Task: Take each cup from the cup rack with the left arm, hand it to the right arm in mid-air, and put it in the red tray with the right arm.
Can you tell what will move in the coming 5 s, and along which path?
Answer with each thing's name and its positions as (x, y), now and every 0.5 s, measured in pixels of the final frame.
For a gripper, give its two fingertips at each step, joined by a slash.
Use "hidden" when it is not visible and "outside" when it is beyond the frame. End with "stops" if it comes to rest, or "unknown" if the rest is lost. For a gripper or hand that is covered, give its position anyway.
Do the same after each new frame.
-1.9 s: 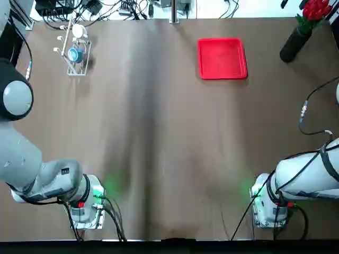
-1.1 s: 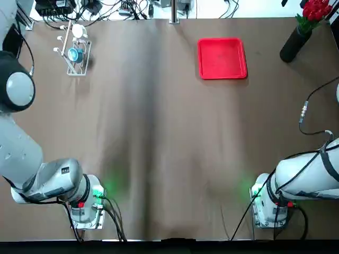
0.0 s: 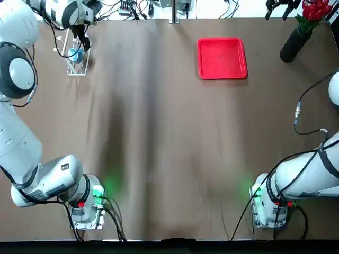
blue cup: (76, 55) (76, 55) (76, 55) (76, 55) (76, 54) (76, 53) (75, 42) (81, 34) (99, 33) (121, 30) (140, 25)
left gripper: (86, 51)/(83, 42) (81, 56)/(80, 48) (80, 59)/(79, 51) (79, 61)/(78, 53) (78, 63)/(77, 54) (77, 60)/(76, 54) (76, 51)/(75, 44) (81, 43)/(81, 36) (99, 39)/(100, 32) (119, 35)/(123, 30) (134, 28)/(140, 23)
right gripper: (267, 19)/(284, 20) (266, 21)/(283, 21) (266, 22)/(283, 22) (266, 22)/(282, 22) (265, 22)/(282, 22) (266, 23)/(283, 23) (266, 23)/(283, 23) (265, 23)/(281, 24) (259, 18)/(273, 23) (241, 5)/(250, 17) (223, 0)/(231, 4)

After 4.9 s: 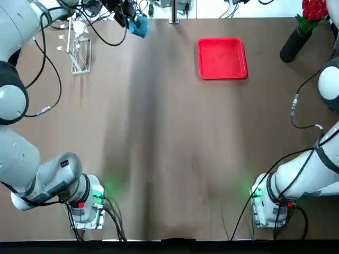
blue cup: (138, 26) (148, 14) (157, 6) (163, 2) (163, 0) (164, 0) (164, 1) (168, 5) (198, 33) (225, 51) (235, 61)
left gripper: (133, 30)/(139, 25) (143, 21)/(145, 13) (153, 15)/(153, 5) (160, 11)/(159, 2) (160, 9)/(160, 0) (160, 8)/(160, 0) (159, 7)/(157, 0) (137, 12)/(137, 1) (122, 20)/(114, 17) (105, 23)/(95, 17) (90, 21)/(85, 13)
right gripper: (226, 1)/(234, 4) (204, 0)/(211, 2) (187, 0)/(194, 3) (176, 0)/(184, 5) (171, 0)/(178, 6) (168, 0)/(174, 5) (168, 2)/(171, 6) (172, 8)/(172, 13) (201, 32)/(202, 38) (226, 47)/(227, 54) (235, 57)/(237, 62)

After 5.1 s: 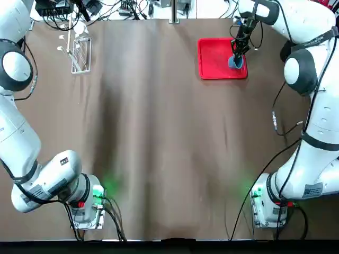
white cup: (80, 28) (80, 28) (80, 28) (80, 28) (80, 28) (80, 28) (79, 25) (77, 18) (89, 14) (109, 28) (133, 29)
left gripper: (88, 21)/(84, 12) (85, 25)/(79, 17) (87, 34)/(83, 24) (83, 38)/(81, 26) (82, 39)/(81, 29) (82, 38)/(81, 29) (81, 34)/(80, 26) (81, 25)/(79, 16) (92, 21)/(91, 13) (110, 30)/(111, 23) (134, 26)/(136, 20)
right gripper: (236, 58)/(237, 63) (236, 56)/(238, 61) (237, 57)/(239, 62) (235, 58)/(239, 62) (230, 55)/(242, 57) (231, 42)/(245, 44) (236, 31)/(250, 33) (242, 17)/(258, 20) (246, 9)/(262, 15) (243, 4)/(257, 14) (231, 0)/(241, 5)

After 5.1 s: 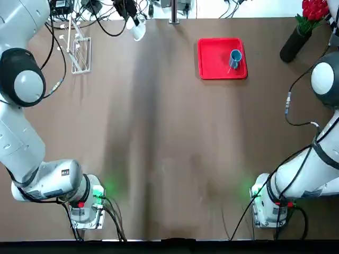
white cup: (136, 29) (152, 25) (169, 4) hidden hidden hidden hidden (183, 1) (192, 2) (202, 15) (211, 36)
left gripper: (137, 25)/(139, 20) (150, 18)/(153, 15) (165, 10)/(164, 2) (167, 7)/(167, 1) (169, 4)/(170, 0) (172, 4)/(172, 0) (175, 3)/(174, 0) (177, 3)/(176, 0) outside outside outside
right gripper: (230, 0)/(239, 4) (206, 0)/(211, 8) outside outside outside outside outside (186, 0)/(188, 0) (195, 0)/(197, 0) (202, 13)/(205, 12) (209, 34)/(213, 32)

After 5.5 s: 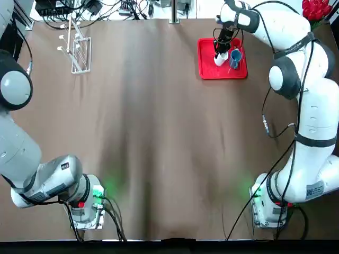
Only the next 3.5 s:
right gripper: (217, 56)/(222, 54) (213, 55)/(221, 56) (215, 48)/(228, 50) (236, 30)/(251, 32) (263, 7)/(280, 10) (276, 6)/(294, 8) (289, 4)/(307, 6) (296, 4)/(314, 5)

